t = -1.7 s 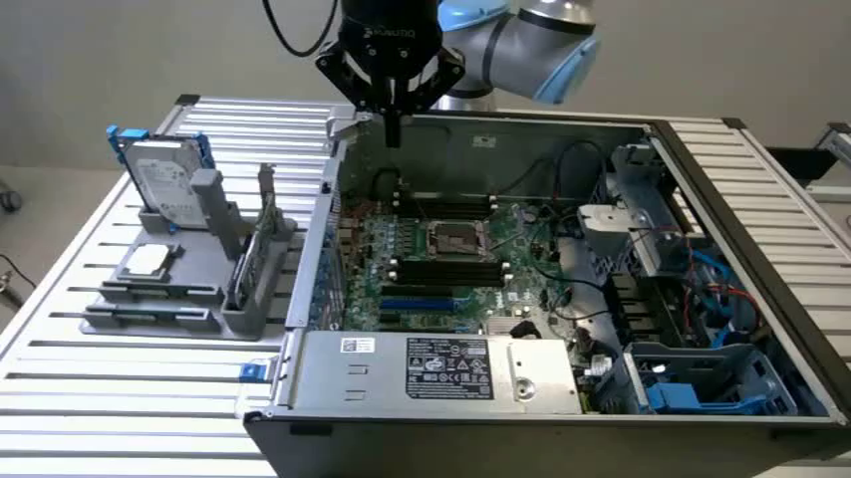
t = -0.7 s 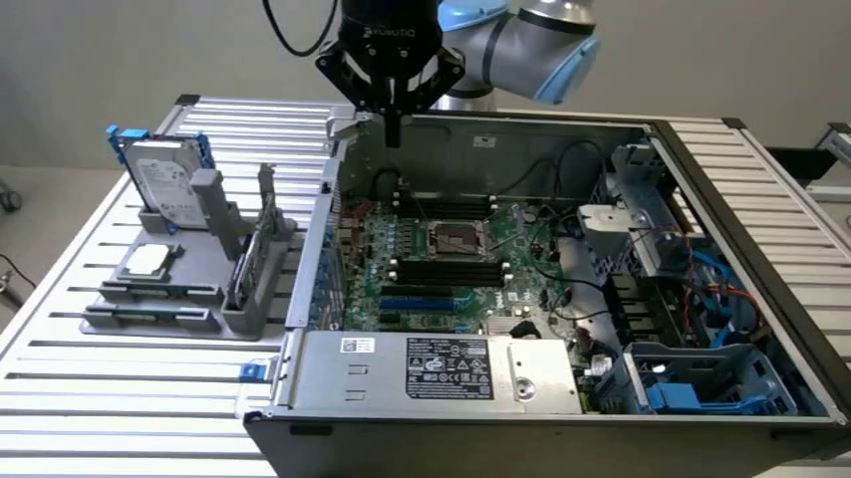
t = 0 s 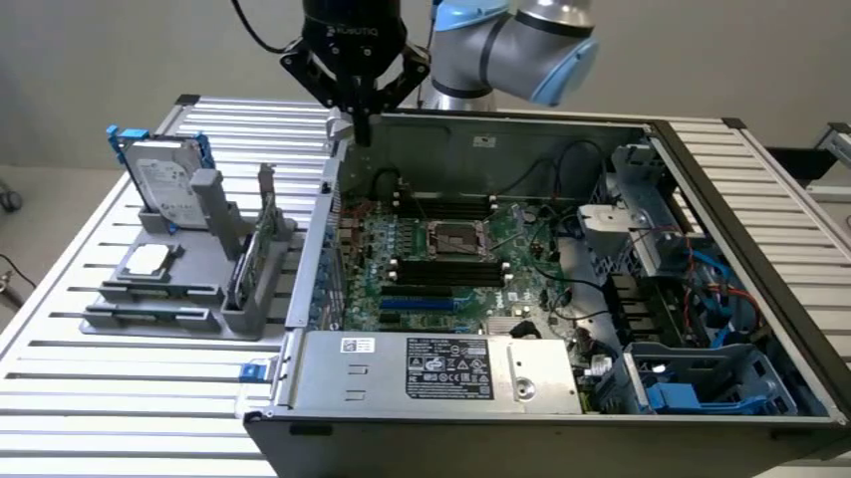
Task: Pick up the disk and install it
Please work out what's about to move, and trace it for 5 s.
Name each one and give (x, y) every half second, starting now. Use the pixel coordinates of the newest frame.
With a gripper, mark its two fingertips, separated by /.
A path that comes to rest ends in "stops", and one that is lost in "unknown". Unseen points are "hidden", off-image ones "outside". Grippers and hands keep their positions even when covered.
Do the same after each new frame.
gripper: (368, 147)/(367, 147) (345, 146)/(345, 146) (323, 145)/(322, 145) (301, 142)/(300, 142) (281, 137)/(280, 137) (261, 132)/(261, 132) (242, 127)/(241, 127) (224, 122)/(223, 122) (206, 117)/(205, 117) (189, 112)/(188, 112) (171, 108)/(171, 108)

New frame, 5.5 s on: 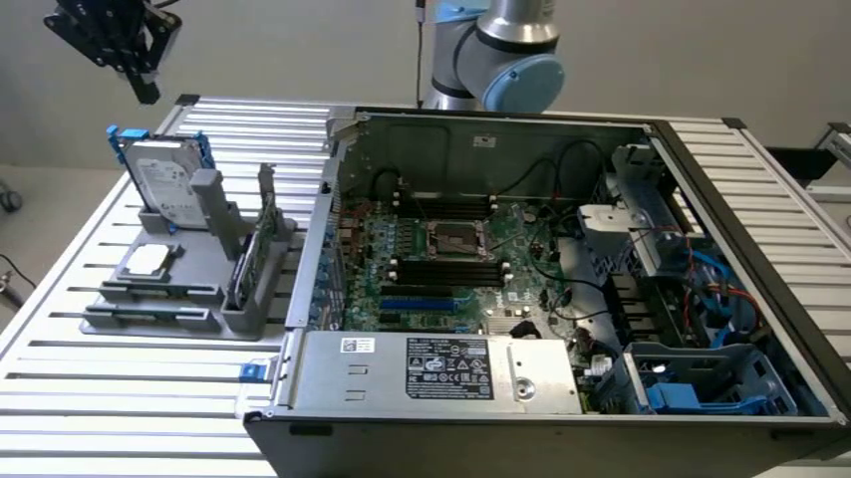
gripper: (154, 104)/(153, 104) (136, 103)/(135, 103) (134, 103)/(133, 103) (134, 103)/(133, 103) (134, 103)/(133, 103) (133, 103)/(133, 103) (133, 103)/(133, 103) (134, 103)/(133, 103) (133, 103)/(133, 103) (130, 103)/(129, 103) (126, 103)/(125, 103)

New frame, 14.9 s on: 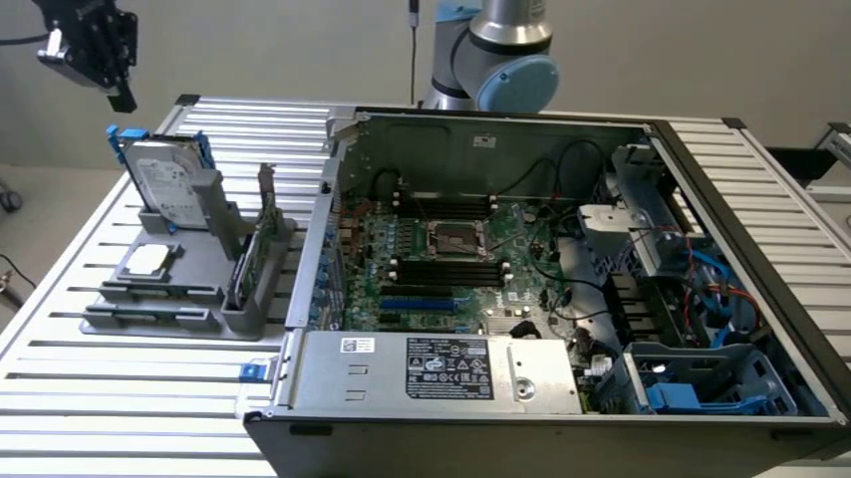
gripper: (129, 114)/(128, 114) (131, 111)/(124, 118) (135, 105)/(120, 123) (139, 105)/(121, 128) (140, 110)/(124, 132) (142, 115)/(127, 138) (145, 122)/(130, 144) (148, 128)/(133, 150) (150, 134)/(136, 156) (152, 139)/(138, 162) (153, 144)/(139, 167)

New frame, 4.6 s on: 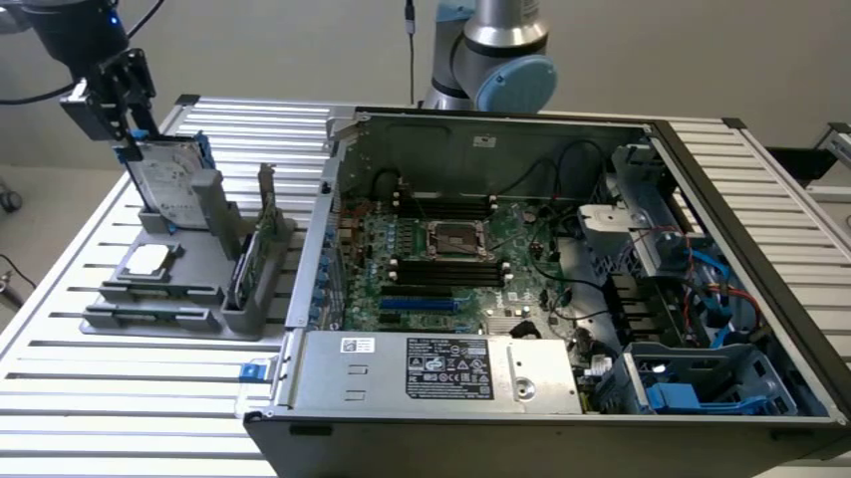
gripper: (152, 140)/(138, 163) (154, 145)/(139, 167) (155, 149)/(139, 172) (156, 152)/(140, 174) stops

